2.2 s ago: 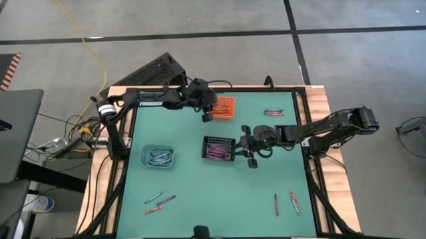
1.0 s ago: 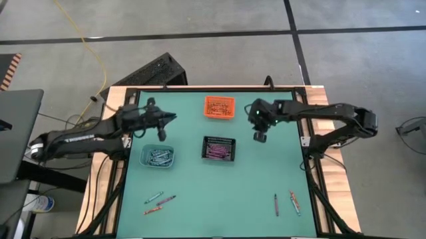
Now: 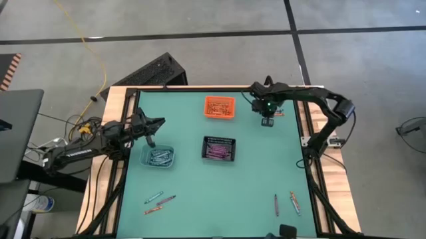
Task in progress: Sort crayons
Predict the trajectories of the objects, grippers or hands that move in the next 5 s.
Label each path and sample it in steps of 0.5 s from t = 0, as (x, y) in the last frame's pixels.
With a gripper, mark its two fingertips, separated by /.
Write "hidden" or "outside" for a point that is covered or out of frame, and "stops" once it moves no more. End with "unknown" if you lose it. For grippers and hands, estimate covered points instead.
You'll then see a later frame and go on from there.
robot's right gripper: (266, 116)/(266, 113) (268, 115)/(268, 113) (266, 116)/(266, 113) (265, 115)/(265, 113) (262, 119)/(262, 118) (263, 112)/(263, 111) (265, 116)/(266, 112) (265, 118)/(266, 113) (262, 119)/(262, 116) (258, 120)/(258, 119) (266, 120)/(266, 116)

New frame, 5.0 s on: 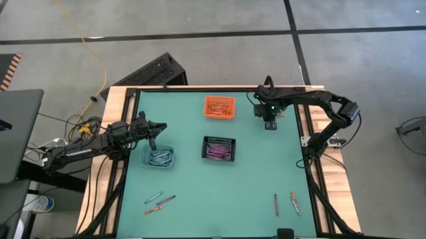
orange crayon: (276, 116) (277, 114) (281, 126) (284, 137) hidden (274, 131) (276, 123) (274, 120) (273, 116) stops
robot's right gripper: (266, 120)/(266, 116) (266, 119)/(266, 116) (263, 119)/(263, 119) (243, 124)/(243, 124) (198, 147)/(198, 147) (163, 157)/(163, 157) (157, 160)/(157, 160) (158, 159)/(157, 154) (172, 159)/(172, 151) (232, 182)/(232, 175) (266, 213)/(271, 208)

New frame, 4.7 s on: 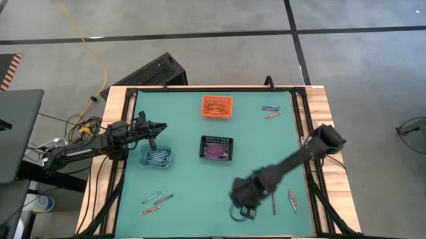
purple crayon: (274, 204) hidden hidden hidden hidden hidden (214, 149) stops
robot's right gripper: (247, 201)/(249, 194) (271, 212)/(277, 208) (272, 204)/(278, 201) (273, 202)/(274, 201) (263, 193)/(263, 193) (222, 152)/(222, 152) (217, 144)/(217, 143) (217, 144)/(217, 141) (238, 143)/(239, 140) (266, 178)/(269, 176) (285, 196)/(288, 194)

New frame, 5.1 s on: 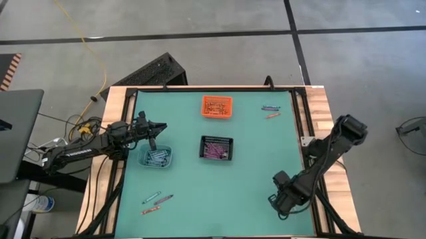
robot's right gripper: (286, 196)/(289, 194) (287, 192)/(294, 188) (286, 192)/(293, 188) (287, 192)/(290, 190) (287, 188)/(288, 188) (265, 173)/(265, 173) (221, 128)/(222, 128) (216, 104)/(216, 103) (218, 106)/(219, 101) (251, 112)/(254, 107) (261, 113)/(264, 109)

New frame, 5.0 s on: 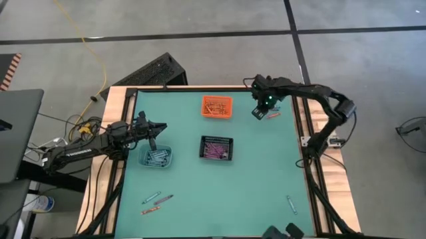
orange crayon: (274, 116) (274, 116) (274, 116) (274, 116) (274, 116) (274, 116) (274, 116) (274, 118) (274, 121) (275, 125) hidden
robot's right gripper: (260, 112)/(264, 109) (263, 115)/(265, 111) (268, 105)/(271, 101) (270, 106)/(273, 102) (270, 107)/(273, 103) (266, 107)/(269, 103) (266, 111)/(269, 107) (266, 113)/(269, 109) (264, 114)/(265, 113) (248, 111)/(248, 111) (224, 127)/(224, 127)

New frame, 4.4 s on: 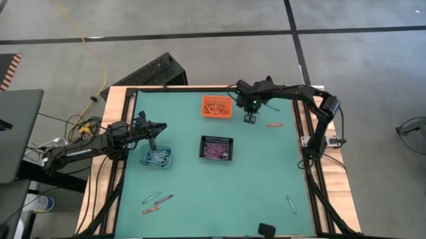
robot's left gripper: (167, 125)/(167, 126) (167, 125)/(167, 126) (167, 125)/(167, 126) (167, 125)/(167, 126) (167, 125)/(167, 126) (167, 125)/(167, 126) (167, 126)/(168, 127) (163, 140)/(163, 140) (160, 170)/(160, 170) (152, 201)/(152, 201) (152, 198)/(152, 202)
robot's right gripper: (250, 112)/(250, 112) (227, 121)/(227, 121) (215, 147)/(215, 147) (211, 148)/(211, 147) (214, 151)/(215, 146) (218, 159)/(218, 154) (228, 165)/(228, 160) (236, 162)/(235, 157) (237, 150)/(238, 144) (240, 145)/(240, 140) (239, 146)/(239, 141)

